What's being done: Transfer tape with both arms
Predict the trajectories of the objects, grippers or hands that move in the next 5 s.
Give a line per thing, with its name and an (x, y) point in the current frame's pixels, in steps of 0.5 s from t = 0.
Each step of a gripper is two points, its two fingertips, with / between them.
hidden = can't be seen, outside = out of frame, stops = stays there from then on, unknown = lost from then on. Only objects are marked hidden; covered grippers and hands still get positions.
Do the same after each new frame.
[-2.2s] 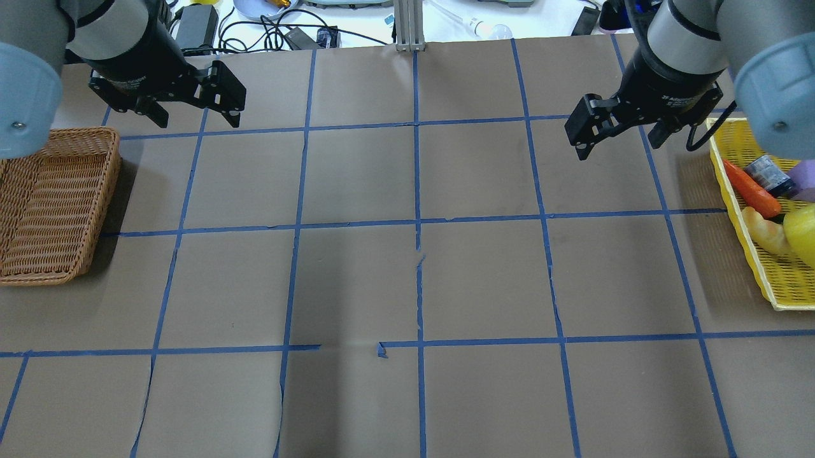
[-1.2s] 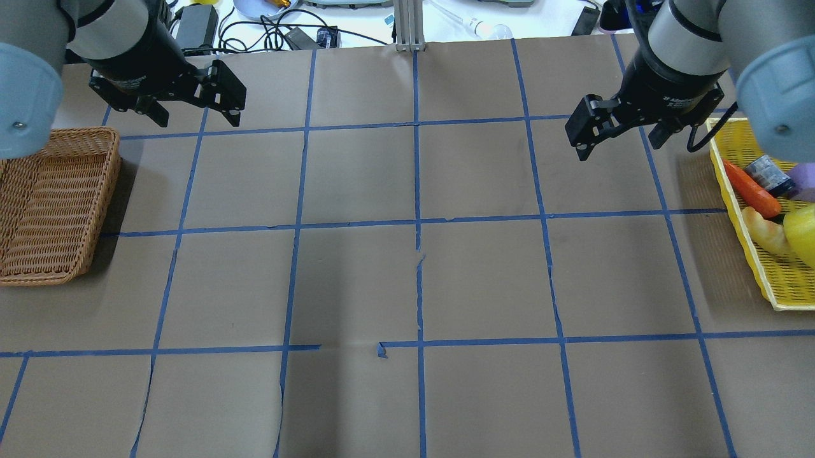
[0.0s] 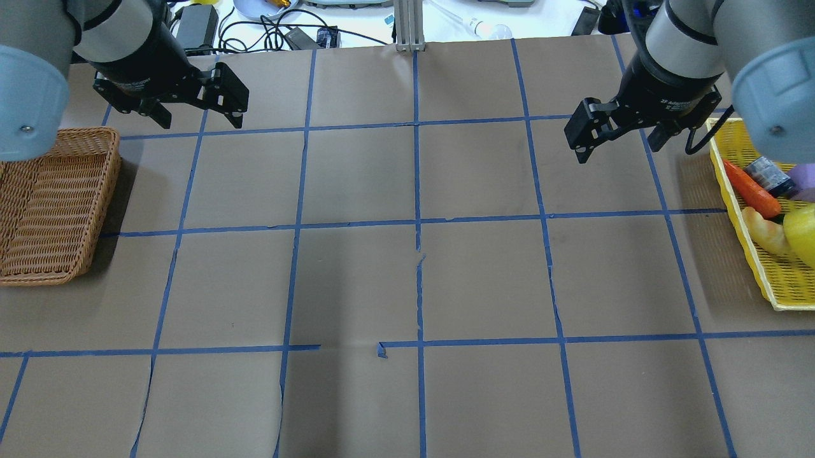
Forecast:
robot's right gripper: (582, 157)/(649, 147) (583, 156)/(650, 146) (583, 156)/(650, 146) (585, 155)/(652, 145) (664, 140)/(733, 138) (770, 157)/outside outside outside (811, 226)/outside (801, 237)/outside outside

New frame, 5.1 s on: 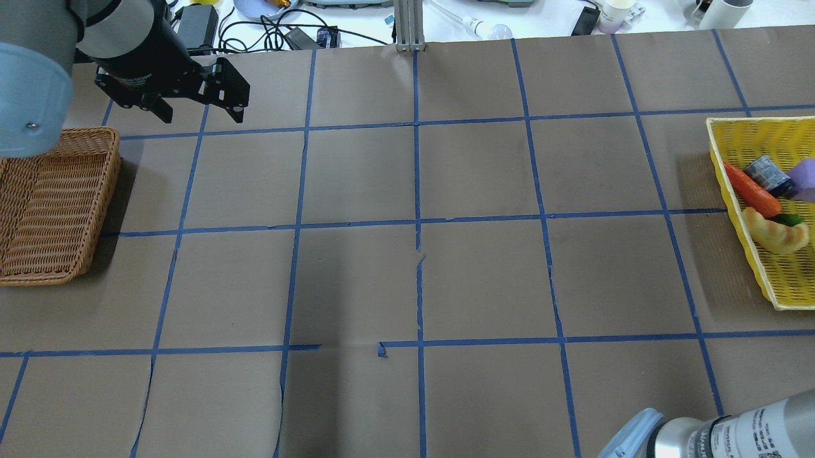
yellow tape roll: hidden (786, 190) (629, 168) (528, 187) (438, 205) (421, 215) stops
robot's left gripper: (174, 118)/(239, 117) (173, 118)/(238, 116) (172, 116)/(237, 115) (171, 116)/(236, 115) (170, 117)/(235, 115) (169, 117)/(234, 115) (172, 121)/(237, 119) (200, 131)/(262, 128) (300, 168)/(354, 164) (366, 200)/(413, 197) (376, 208)/(420, 205)
robot's right gripper: outside (797, 188)/(809, 188) (590, 161)/(602, 162) (459, 178)/(470, 181) (410, 195)/(419, 198) (392, 206)/(402, 209) (388, 173)/(431, 187) (493, 120)/(549, 129) (586, 104)/(651, 105) (594, 108)/(660, 107) (595, 108)/(661, 107)

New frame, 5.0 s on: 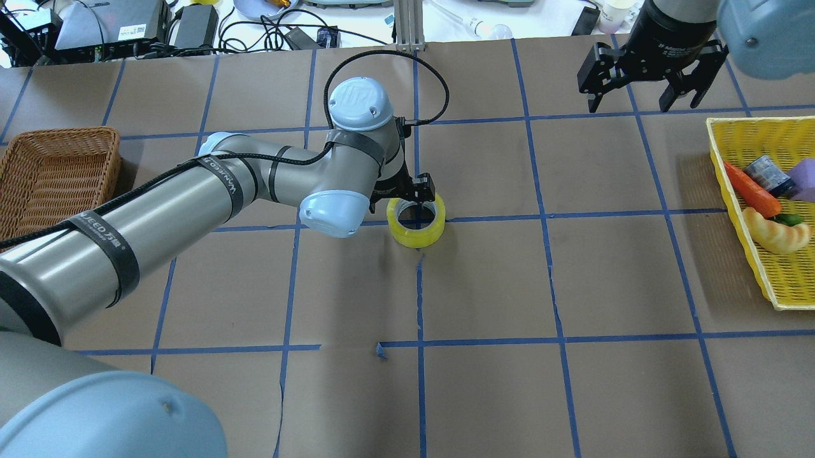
yellow tape roll: (416, 218) (382, 194) (347, 171) (281, 150) (122, 145) (45, 175) (48, 197) (52, 201) stops
robot's left gripper: (376, 208)/(420, 205) (386, 215)/(409, 214) (376, 197)/(386, 196) (256, 146)/(267, 145) (88, 141)/(98, 142) (16, 170)/(25, 172) (24, 191)/(32, 193) (30, 171)/(55, 175) (76, 118)/(125, 118) (196, 130)/(253, 124) (194, 144)/(256, 144)
robot's right gripper: (595, 107)/(661, 107) (576, 122)/(644, 119) (564, 133)/(632, 128) (571, 147)/(639, 138) (573, 149)/(641, 139) (578, 151)/(647, 139) (585, 151)/(655, 138) (591, 152)/(660, 137) (590, 152)/(660, 137) (582, 151)/(651, 138) (571, 150)/(639, 140)

